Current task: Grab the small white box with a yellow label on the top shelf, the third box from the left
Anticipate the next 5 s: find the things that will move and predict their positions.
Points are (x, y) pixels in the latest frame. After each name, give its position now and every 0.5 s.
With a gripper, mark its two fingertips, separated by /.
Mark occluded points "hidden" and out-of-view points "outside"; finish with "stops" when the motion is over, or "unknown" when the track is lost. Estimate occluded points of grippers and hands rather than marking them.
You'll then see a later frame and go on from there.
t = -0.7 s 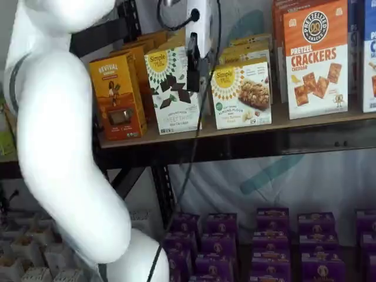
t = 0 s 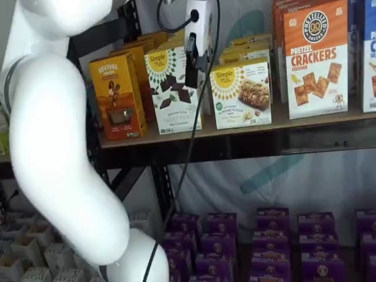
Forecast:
white and yellow almond flour bar box: (241, 94) (241, 94) (241, 94) (241, 94) (241, 94) (241, 94) (240, 95) (240, 95) (239, 96) (236, 97) (230, 100)
gripper: (191, 86)/(200, 68) (205, 79)/(213, 57) (221, 84)/(227, 63) (225, 89)/(230, 74) (224, 89)/(229, 77) (224, 89)/(228, 78) (224, 88)/(227, 80) (224, 88)/(226, 81) (224, 87)/(226, 82) (222, 87)/(224, 81) (215, 86)/(218, 81)

